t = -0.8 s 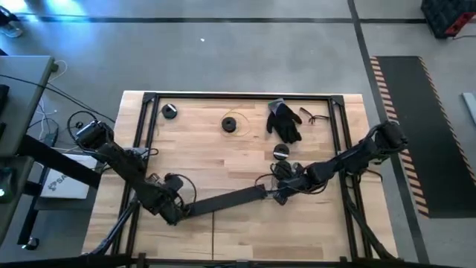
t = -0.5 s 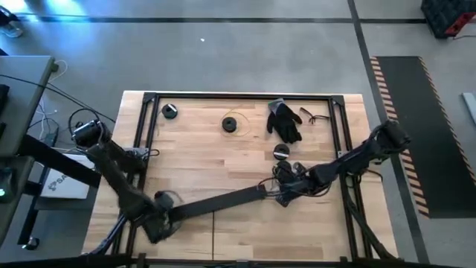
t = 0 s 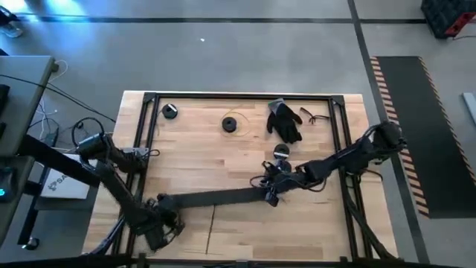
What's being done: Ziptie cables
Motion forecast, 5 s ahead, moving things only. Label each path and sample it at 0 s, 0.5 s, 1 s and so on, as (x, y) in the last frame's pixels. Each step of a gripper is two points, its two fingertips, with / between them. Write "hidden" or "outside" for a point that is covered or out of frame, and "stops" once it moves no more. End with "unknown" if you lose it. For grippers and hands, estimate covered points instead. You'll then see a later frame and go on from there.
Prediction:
long black cable sleeve with wires: (216, 197) (230, 177) (234, 173) (234, 173) (234, 173) (237, 172) (245, 170) stops
black zip tie: (211, 229) (204, 188) (205, 177) (205, 177) (206, 174) (208, 169) (218, 161) stops
black spool of yellow wire: (229, 124) (229, 124) (229, 124) (229, 124) (229, 124) (232, 122) (245, 114) (248, 112) stops
left gripper: (171, 205)/(170, 199) (202, 159)/(205, 154) (217, 153)/(219, 149) (212, 154)/(213, 149) (216, 141)/(218, 138) (224, 147)/(225, 142) (231, 146)/(231, 142) (228, 164)/(228, 160) (211, 159)/(211, 156) (195, 150)/(195, 148) (191, 149)/(191, 147)
right gripper: (262, 191)/(263, 195) (264, 199)/(266, 203) (262, 202)/(264, 205) (264, 214)/(266, 217) (261, 217)/(263, 219) (259, 214)/(261, 216) (258, 209)/(260, 211) (260, 198)/(261, 201) (282, 182)/(282, 185) (306, 177)/(306, 180) (307, 173)/(307, 175)

